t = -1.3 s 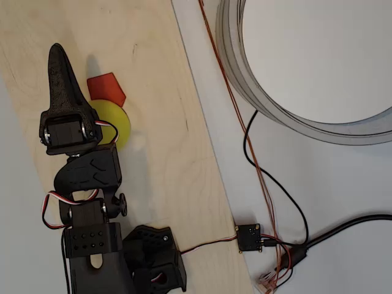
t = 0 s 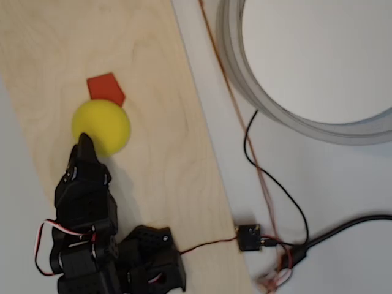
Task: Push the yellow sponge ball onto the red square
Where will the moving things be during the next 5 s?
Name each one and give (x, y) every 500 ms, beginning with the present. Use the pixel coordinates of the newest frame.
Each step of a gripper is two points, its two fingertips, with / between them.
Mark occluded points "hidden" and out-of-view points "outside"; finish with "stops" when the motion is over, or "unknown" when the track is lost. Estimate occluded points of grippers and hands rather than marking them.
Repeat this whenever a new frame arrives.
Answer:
yellow sponge ball: (101, 127) (101, 127) (101, 127) (101, 123) (101, 116) (105, 97) (107, 89) stops
gripper: (79, 143)/(83, 137) (100, 154)/(105, 148) (101, 153)/(106, 147) (102, 141)/(106, 135) (104, 135)/(109, 129) (107, 115)/(112, 109) (107, 110)/(111, 104) (107, 110)/(112, 104) (106, 113)/(112, 106) (114, 100)/(119, 93) (128, 86)/(133, 78)

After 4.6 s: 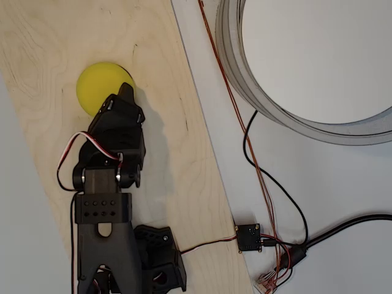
gripper: (119, 95)/(124, 88) (128, 86)/(133, 78) (118, 83)/(123, 76) (116, 82)/(121, 75) (117, 82)/(122, 73) (115, 70)/(119, 61) (2, 52)/outside (25, 50)/(3, 49) (36, 48)/(29, 47) (45, 48)/(44, 48) (34, 53)/(11, 55)

